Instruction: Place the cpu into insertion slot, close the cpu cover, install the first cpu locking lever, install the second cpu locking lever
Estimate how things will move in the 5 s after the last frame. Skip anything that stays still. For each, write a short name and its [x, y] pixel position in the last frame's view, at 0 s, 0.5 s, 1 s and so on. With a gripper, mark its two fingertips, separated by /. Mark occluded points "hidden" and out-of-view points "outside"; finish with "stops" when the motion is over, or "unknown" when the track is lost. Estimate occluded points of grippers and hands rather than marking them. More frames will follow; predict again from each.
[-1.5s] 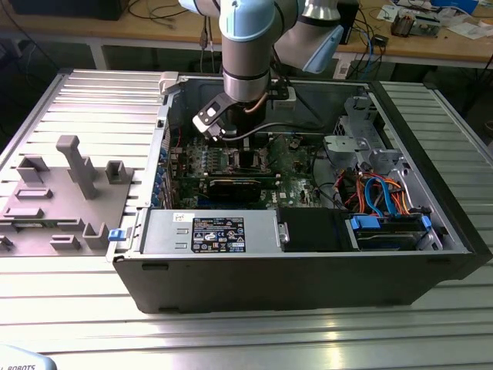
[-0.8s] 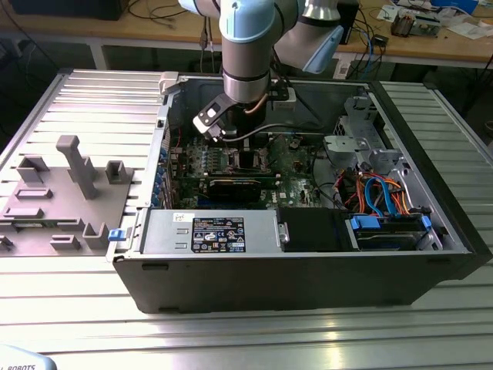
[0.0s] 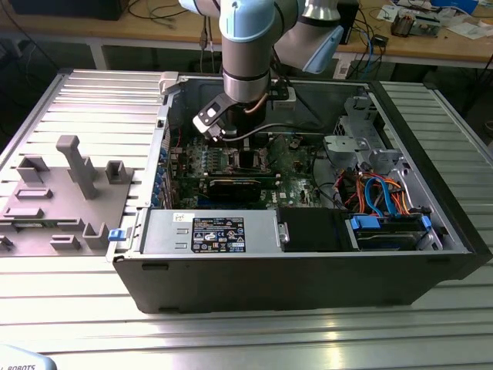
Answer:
gripper: [245, 170]/[244, 153] [245, 169]/[244, 152] [245, 169]/[245, 152] [245, 169]/[245, 151] [245, 168]/[245, 151] [245, 168]/[245, 151] [245, 169]/[245, 151] [246, 167]/[245, 150] [246, 165]/[245, 148] [246, 162]/[245, 151] [246, 159]/[246, 157]

